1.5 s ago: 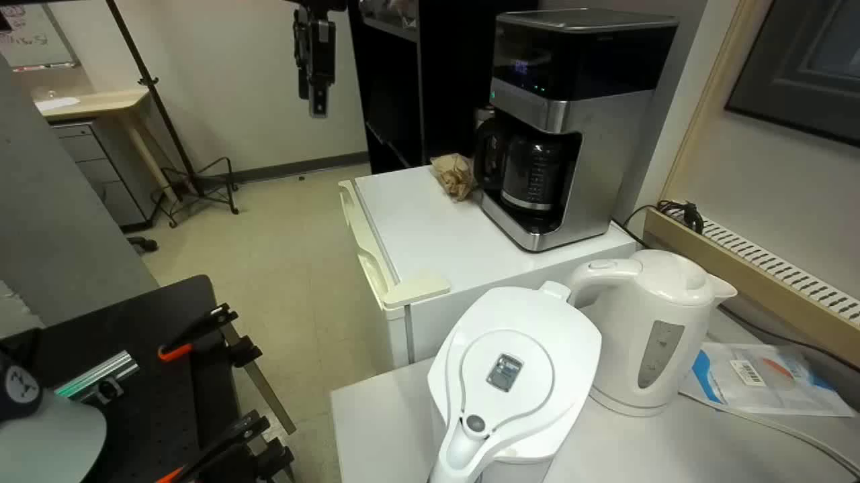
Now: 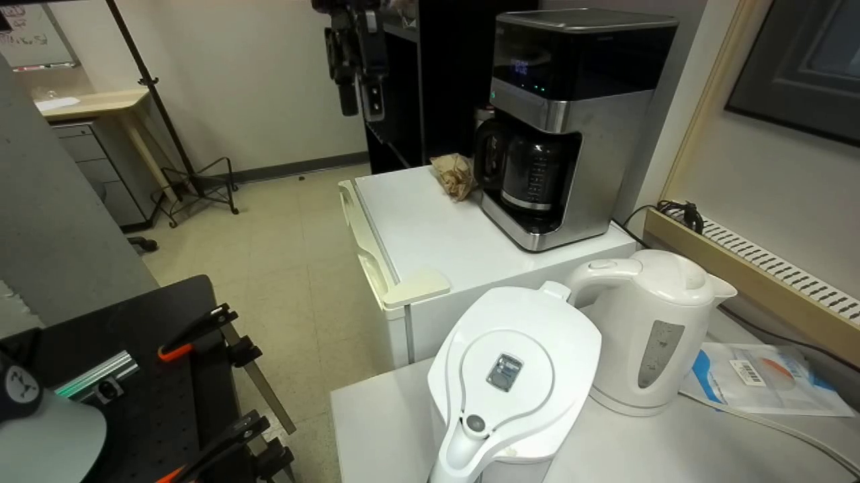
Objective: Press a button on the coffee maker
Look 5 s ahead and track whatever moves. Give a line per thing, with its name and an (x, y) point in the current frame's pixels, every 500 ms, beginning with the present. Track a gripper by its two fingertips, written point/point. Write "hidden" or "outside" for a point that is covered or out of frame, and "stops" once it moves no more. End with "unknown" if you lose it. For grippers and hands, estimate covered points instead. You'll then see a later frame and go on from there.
gripper: (375, 120)/(353, 117) (429, 125)/(405, 135) (462, 120)/(456, 124) (482, 111)/(482, 112) (500, 103)/(500, 103) (513, 102)/(513, 102) (521, 102)/(520, 102) (526, 103)/(525, 103) (529, 103)/(529, 104) (528, 104)/(527, 104) (511, 113)/(511, 114)

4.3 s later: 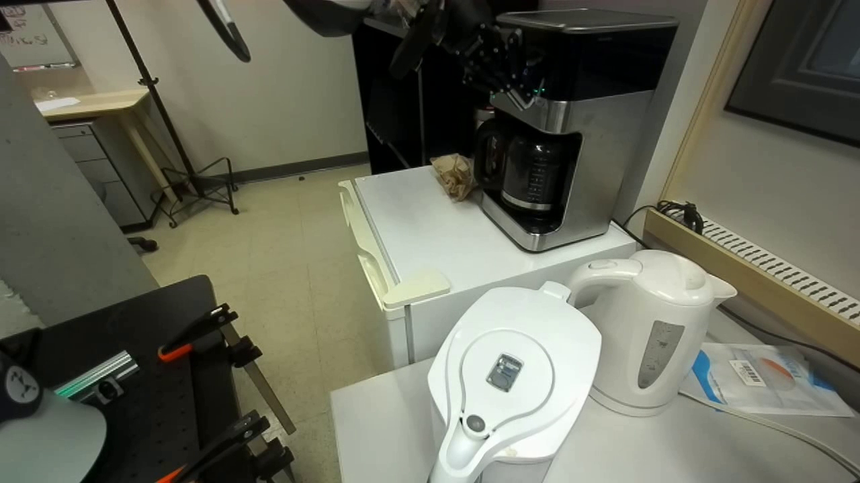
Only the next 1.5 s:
gripper: (529, 103)/(529, 104) (518, 111)/(518, 111) (496, 113)/(495, 113) (473, 106)/(473, 107)

